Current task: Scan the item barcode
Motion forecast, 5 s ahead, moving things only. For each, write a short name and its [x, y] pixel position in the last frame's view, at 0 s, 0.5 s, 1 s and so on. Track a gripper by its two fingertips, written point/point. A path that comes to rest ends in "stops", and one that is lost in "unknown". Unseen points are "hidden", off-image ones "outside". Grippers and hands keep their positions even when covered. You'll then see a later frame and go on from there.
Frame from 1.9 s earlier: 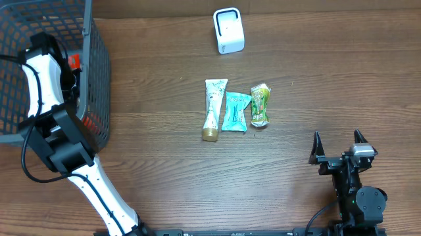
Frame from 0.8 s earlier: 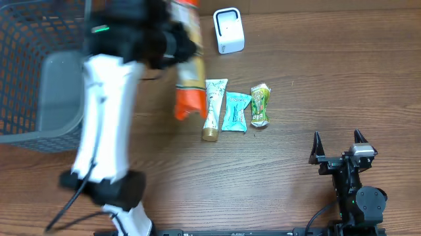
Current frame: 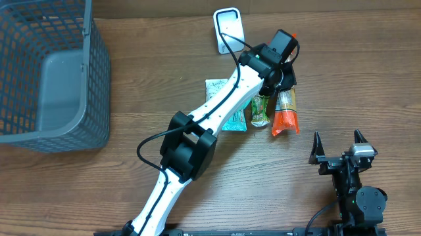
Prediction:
orange spaghetti packet: [286, 86] [282, 96] stops
grey plastic basket: [51, 75] [51, 75] [51, 75] [51, 75] [51, 75] [53, 76] [54, 79] [56, 82] stops
robot's left gripper: [286, 86]/[288, 86] [280, 88]/[299, 83] [274, 48]/[282, 48] [119, 23]/[119, 23] [74, 84]/[74, 84] [61, 122]/[61, 122] [70, 138]/[70, 137] [64, 138]/[64, 138] [66, 99]/[87, 79] [45, 108]/[82, 80] [45, 110]/[81, 83]

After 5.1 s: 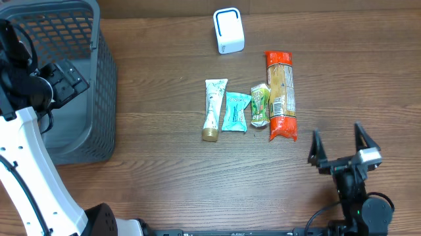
orange spaghetti packet: [281, 96] [281, 96] [281, 96] [281, 96] [281, 96] [281, 96] [289, 95] [303, 94] [298, 94] [281, 94] [273, 97]
green snack pouch: [260, 106] [260, 106] [260, 106] [260, 106] [260, 106] [260, 106] [258, 105] [256, 105] [253, 104] [250, 104] [247, 104]
robot's right gripper: [315, 130]/[353, 123] [289, 167]/[316, 134] [312, 114]/[347, 95] [307, 71]/[333, 78] [289, 85]/[305, 92] [286, 92]/[300, 98] [283, 97]/[290, 99] [288, 97]/[289, 97] [321, 91]/[321, 91] [279, 97]/[279, 97] [271, 102]/[271, 102]

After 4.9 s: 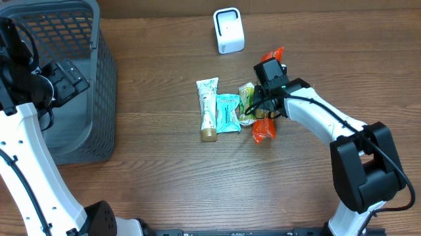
orange spaghetti packet: [268, 95] [297, 102] [316, 105] [316, 106] [316, 105] [314, 101] [310, 99] [299, 103] [287, 107] [284, 108] [280, 109]
robot's right gripper: [267, 101]/[267, 101] [314, 92]/[314, 92] [304, 107]/[304, 107] [328, 79]/[350, 90] [327, 86]/[346, 104] [321, 95]/[326, 102] [329, 96]/[330, 97] [310, 94]/[310, 94] [280, 104]/[284, 104] [281, 70]/[314, 74] [272, 106]/[299, 109]

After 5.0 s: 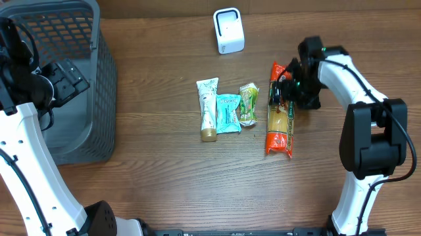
orange spaghetti packet: [281, 109] [275, 106] [272, 90] [258, 40] [235, 29] [237, 22] [307, 50] [383, 81] [418, 102] [418, 113] hidden
green snack pouch: [248, 104] [248, 104] [247, 103] [241, 94] stops
robot's right gripper: [272, 104]/[299, 108] [277, 98]/[282, 99] [276, 81]/[279, 82] [267, 30]/[268, 32] [244, 22]/[245, 24] [249, 10]/[251, 12] outside outside outside outside [290, 69]/[312, 79]

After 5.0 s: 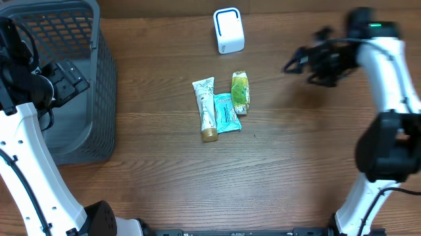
green snack pouch: [240, 93] [240, 93] [240, 93] [241, 92] [244, 92] [246, 91] [249, 90] [253, 88] [262, 87] [264, 94] [264, 96]
robot's right gripper: [282, 73]/[306, 81] [239, 87]/[265, 85] [235, 91]/[259, 91] [231, 100]/[255, 99] [232, 103]/[255, 99] [235, 100]/[249, 96] [254, 95]/[261, 94] [254, 90]/[254, 90] [265, 86]/[265, 86] [267, 93]/[268, 94] [259, 98]/[280, 100]

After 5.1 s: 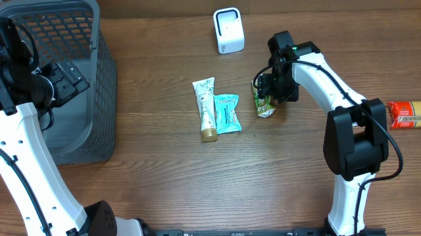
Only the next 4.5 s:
green snack pouch: [264, 96] [261, 88] [247, 69] [248, 64] [227, 28] [222, 6] [233, 6] hidden hidden [417, 90]
robot's right gripper: [261, 98]/[282, 99] [264, 99]/[266, 99] [244, 75]/[244, 76] [242, 68]/[243, 68] [239, 36]/[241, 36] [233, 14]/[234, 13] [231, 25]/[233, 25] [299, 8]/[301, 8] outside outside

